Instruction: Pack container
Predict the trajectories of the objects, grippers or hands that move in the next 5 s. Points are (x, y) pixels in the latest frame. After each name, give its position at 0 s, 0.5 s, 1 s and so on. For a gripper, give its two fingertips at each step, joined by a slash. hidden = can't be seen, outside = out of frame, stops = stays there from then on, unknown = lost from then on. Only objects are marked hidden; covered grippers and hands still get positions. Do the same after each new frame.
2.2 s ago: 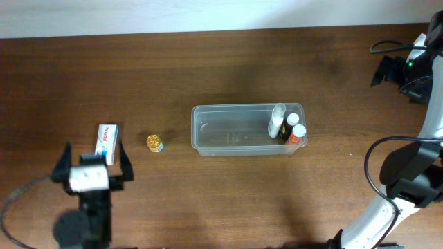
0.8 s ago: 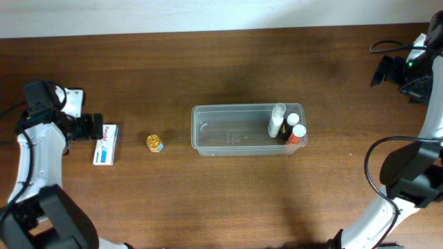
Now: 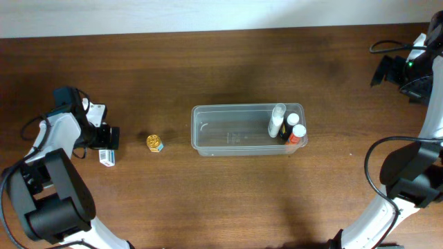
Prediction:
white medicine box: (107, 145) (107, 145) (107, 145) (105, 146) (102, 141) (102, 107) (174, 96) (215, 104) (219, 109) (222, 109) (226, 112)
robot's left gripper: (86, 145)/(118, 145) (90, 144)/(121, 144) (100, 144)/(116, 143) (105, 144)/(112, 144) (105, 143)/(110, 143) (93, 103)/(99, 103) (179, 87)/(183, 90) (217, 100)/(220, 105) (224, 105)/(225, 110) (227, 105)/(228, 110) (231, 108)/(231, 113)

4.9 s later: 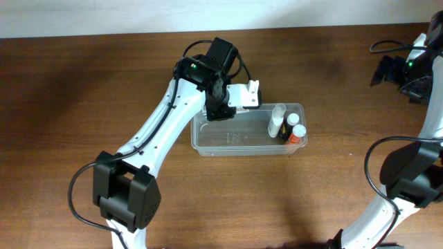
white medicine box: (226, 110) (226, 118) (227, 123) (227, 127) (227, 127) (226, 132) (226, 130) (225, 128) (225, 125) stops
robot's left gripper: (231, 107)/(231, 112) (231, 116)/(231, 121) (232, 121)/(232, 126) (232, 125)/(232, 130) (232, 125)/(233, 130) (232, 130)/(232, 136) (231, 128)/(232, 135) (229, 124)/(230, 132) (230, 121)/(230, 131) (236, 97)/(237, 108) (221, 60)/(234, 93)

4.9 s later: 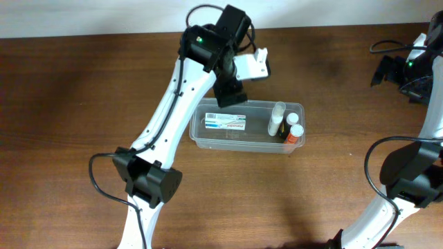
robot's left gripper: (228, 66)/(237, 100) (142, 53)/(178, 65) (116, 81)/(154, 76) (122, 122)/(158, 116) (133, 138)/(165, 132) (135, 151)/(166, 141) (137, 148)/(167, 136) (139, 153)/(168, 141) (143, 153)/(165, 144) (147, 152)/(161, 146) (148, 151)/(159, 146)

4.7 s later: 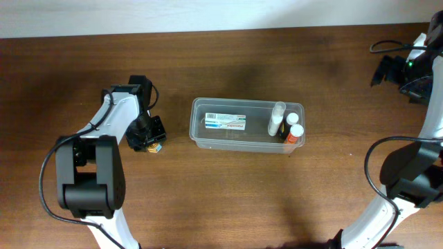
small gold-lidded jar: (153, 145) (152, 145) (152, 144) (152, 103) hidden hidden hidden (231, 131) stops
robot's left gripper: (147, 151)/(161, 146) (148, 151)/(159, 146) (148, 149)/(159, 146) (140, 99)/(153, 96) (202, 88)/(215, 91) (225, 108)/(237, 114) (229, 122)/(240, 127) (227, 132)/(238, 137) stops

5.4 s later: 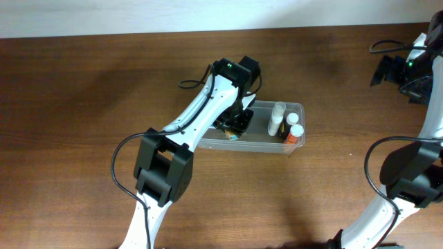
robot's left gripper: (228, 132)/(239, 136) (229, 132)/(240, 137) (228, 136)/(239, 140) (227, 135)/(240, 140) (227, 132)/(241, 137) (220, 102)/(243, 111) (190, 80)/(227, 94) (166, 81)/(210, 95) (167, 81)/(210, 96) (175, 82)/(213, 98) (135, 96)/(173, 101)

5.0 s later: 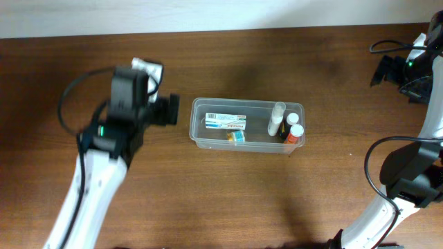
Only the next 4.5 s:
robot's left gripper: (135, 96)/(173, 101) (127, 137)/(164, 139) (107, 156)/(145, 153) (106, 162)/(143, 158) (110, 155)/(149, 156) (120, 157)/(158, 162) stops
robot's right gripper: (372, 83)/(405, 99) (372, 83)/(405, 99) (372, 83)/(405, 99) (372, 83)/(405, 99) (372, 83)/(405, 99) (372, 83)/(405, 99) (372, 83)/(405, 99) (372, 83)/(405, 99) (372, 83)/(405, 99) (355, 53)/(392, 59)

